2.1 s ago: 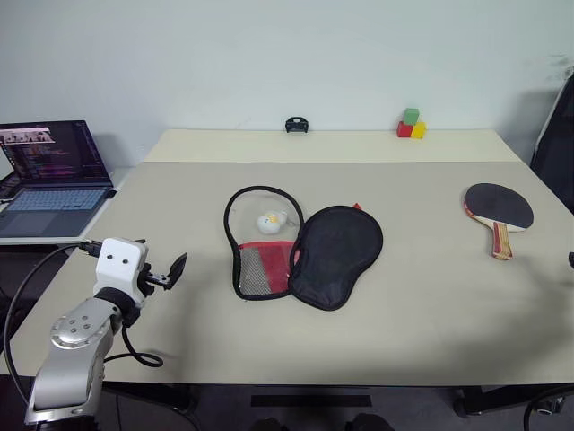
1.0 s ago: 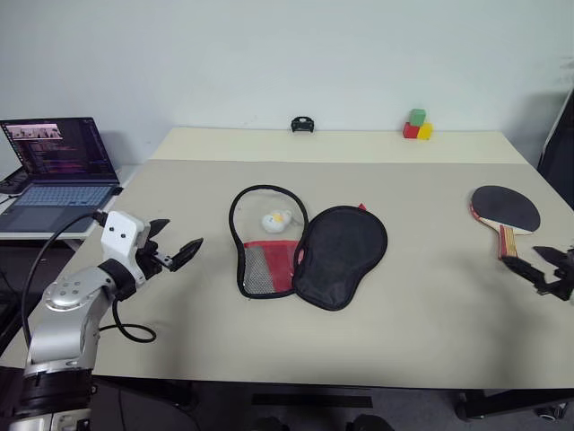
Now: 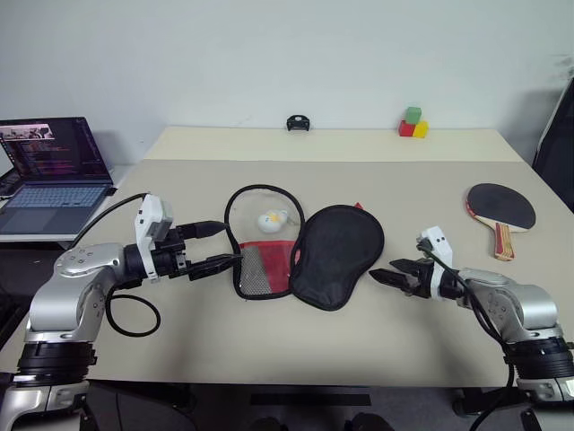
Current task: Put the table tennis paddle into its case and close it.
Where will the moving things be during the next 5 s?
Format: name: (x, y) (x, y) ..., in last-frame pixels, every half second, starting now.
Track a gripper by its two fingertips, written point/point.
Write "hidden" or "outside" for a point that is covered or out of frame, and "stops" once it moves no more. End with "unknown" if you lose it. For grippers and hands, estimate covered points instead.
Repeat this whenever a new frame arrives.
black and red paddle case: (303, 250) (300, 249) (311, 244) (322, 239) (333, 235) (340, 232) stops
white plush duck keychain: (273, 222) (269, 221) (274, 220) (277, 218) (281, 217) (289, 215) stops
left gripper: (243, 257)/(228, 225) (249, 260)/(236, 229) (257, 255)/(243, 224) (265, 253)/(252, 221) (274, 251)/(261, 218) (279, 252)/(267, 219) (282, 253)/(270, 220) (283, 254)/(272, 222) (299, 248)/(283, 215) (327, 235)/(314, 198) (331, 238)/(320, 201)
right gripper: (369, 272)/(389, 262) (329, 279)/(347, 269) (341, 271)/(355, 264) (360, 261)/(369, 255) (378, 252)/(383, 248) (390, 246)/(394, 243) (397, 242)/(401, 238) (413, 240)/(415, 236) (468, 212)/(490, 189) (478, 228)/(506, 206) (480, 235)/(503, 219)

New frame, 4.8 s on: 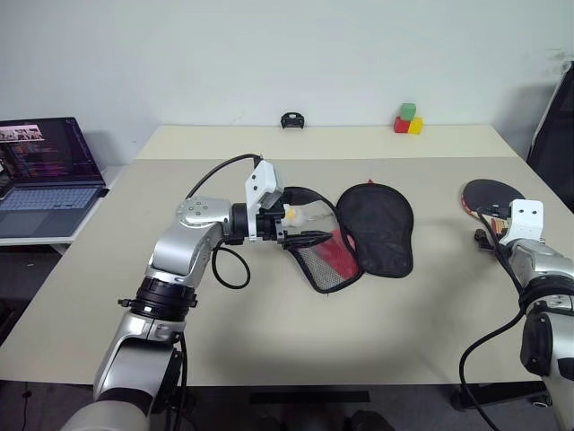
black and red paddle case: (341, 233) (341, 233) (340, 234) (339, 235) (340, 235) (335, 236) (335, 236) (335, 236) (332, 235) stops
table tennis paddle: (496, 210) (491, 209) (466, 241) (454, 257) (452, 259) (447, 254) (451, 231) (393, 202) (374, 205) (368, 215) (366, 219)
left gripper: (333, 235)/(321, 198) (329, 242)/(317, 207) (331, 257)/(323, 219) (333, 264)/(327, 225) (332, 265)/(326, 227) (324, 266)/(317, 228) (307, 260)/(295, 225) (295, 253)/(281, 219) (293, 254)/(279, 220) stops
right gripper: (475, 233)/(504, 214) (487, 238)/(500, 226) (478, 278)/(493, 265) (467, 296)/(484, 282) (452, 290)/(475, 275) (458, 283)/(473, 274) (458, 260)/(472, 252) (396, 233)/(408, 228) (373, 233)/(387, 228) (366, 241)/(383, 235) (355, 238)/(386, 227)

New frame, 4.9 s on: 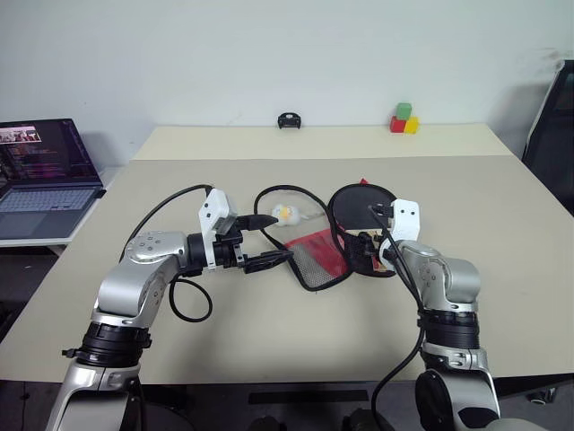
black and red paddle case: (328, 233) (328, 233) (330, 234) (333, 234) (338, 232) (354, 231) (370, 229) (370, 229) stops
left gripper: (294, 253)/(279, 220) (285, 249)/(267, 219) (269, 246)/(247, 221) (267, 243)/(244, 224) (297, 237)/(276, 218) (318, 220)/(296, 200) (339, 203)/(317, 181) (316, 216)/(296, 191) (297, 218)/(277, 192) (289, 219)/(268, 191) (279, 229)/(260, 202)
right gripper: (353, 239)/(385, 228) (364, 234)/(390, 221) (374, 232)/(394, 215) (381, 231)/(398, 209) (389, 223)/(406, 204) (393, 224)/(411, 207) (396, 225)/(415, 210) (387, 235)/(411, 220) (383, 238)/(408, 227) (378, 239)/(399, 231) (377, 239)/(386, 236)

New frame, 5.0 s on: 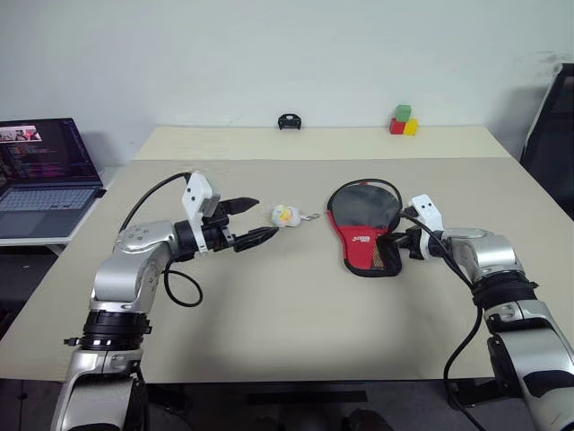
black and red paddle case: (366, 227) (346, 249) (329, 281) (325, 300) (331, 305) stops
table tennis paddle: (366, 220) (346, 241) (330, 270) (326, 287) (332, 292) stops
white plush duck keychain: (286, 216) (283, 216) (282, 225) (284, 231) (290, 232) (295, 233) (293, 233) stops
left gripper: (279, 229)/(260, 202) (260, 284)/(250, 250) (261, 304)/(254, 267) (262, 312)/(256, 273) (262, 312)/(258, 273) (261, 303)/(254, 266) (258, 280)/(244, 249) (255, 258)/(234, 232) (268, 243)/(245, 222) (291, 241)/(270, 222) (302, 242)/(283, 225)
right gripper: (377, 239)/(386, 236) (355, 262)/(362, 260) (339, 295)/(346, 291) (338, 312)/(344, 308) (343, 318)/(349, 313) (359, 315)/(381, 302) (342, 305)/(362, 286) (324, 294)/(342, 269) (315, 291)/(333, 263) (312, 292)/(330, 264) (309, 295)/(329, 266)

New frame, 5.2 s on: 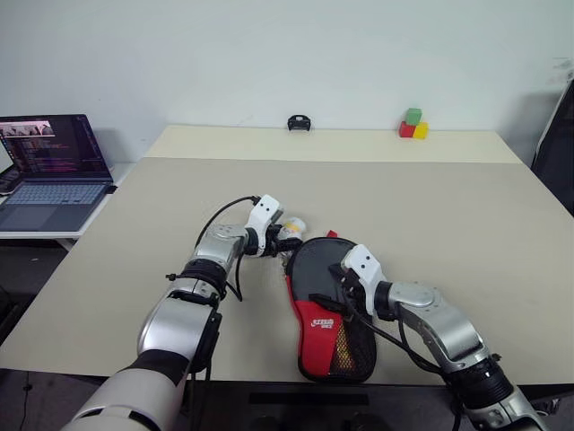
white plush duck keychain: (291, 231) (296, 229) (316, 214) (335, 207) (376, 208) (368, 230) (361, 233) (359, 232) (366, 232) stops
left gripper: (302, 242)/(285, 227) (301, 237)/(290, 228) (320, 221)/(309, 213) (338, 214)/(328, 207) (377, 214)/(368, 207) (370, 242)/(359, 225) (347, 237)/(325, 215) (310, 229)/(288, 208) (303, 260)/(290, 230) (325, 275)/(312, 239) (343, 293)/(331, 257)
right gripper: (309, 296)/(328, 268) (314, 292)/(335, 264) (314, 291)/(335, 264) (311, 293)/(335, 268) (309, 293)/(332, 268) (306, 294)/(329, 269) (304, 295)/(326, 270) (308, 298)/(331, 273) (320, 302)/(342, 279) (352, 272)/(373, 254) (369, 237)/(394, 223)

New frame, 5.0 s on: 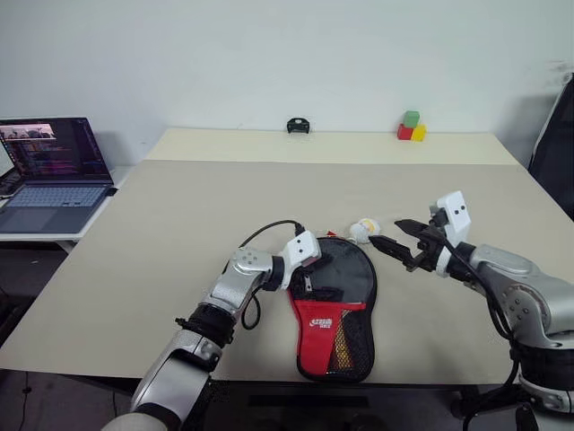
black and red paddle case: (334, 308) (334, 308) (334, 308) (334, 308) (334, 309) (334, 310) (333, 312) (337, 316) (342, 319) (346, 321) (349, 322)
table tennis paddle: (335, 295) (335, 295) (335, 295) (335, 295) (335, 296) (335, 298) (335, 300) (339, 304) (345, 307) (349, 309) (352, 310)
white plush duck keychain: (365, 232) (366, 232) (361, 233) (359, 230) (367, 239) (383, 263) (399, 288) (405, 319) (407, 346) (412, 372) (404, 409)
left gripper: (343, 293)/(331, 257) (346, 291)/(335, 256) (344, 291)/(333, 256) (345, 291)/(334, 256) (347, 291)/(335, 256) (345, 295)/(335, 260) (344, 298)/(335, 263) (347, 302)/(338, 267) (350, 304)/(341, 269) (353, 306)/(345, 271) (355, 308)/(348, 272)
right gripper: (369, 237)/(394, 223) (353, 212)/(379, 203) (349, 222)/(373, 215) (346, 233)/(367, 224) (358, 244)/(372, 236) (375, 269)/(388, 261) (391, 295)/(405, 287) (397, 329)/(412, 319) (399, 358)/(414, 348) (403, 386)/(419, 374) (396, 427)/(413, 413)

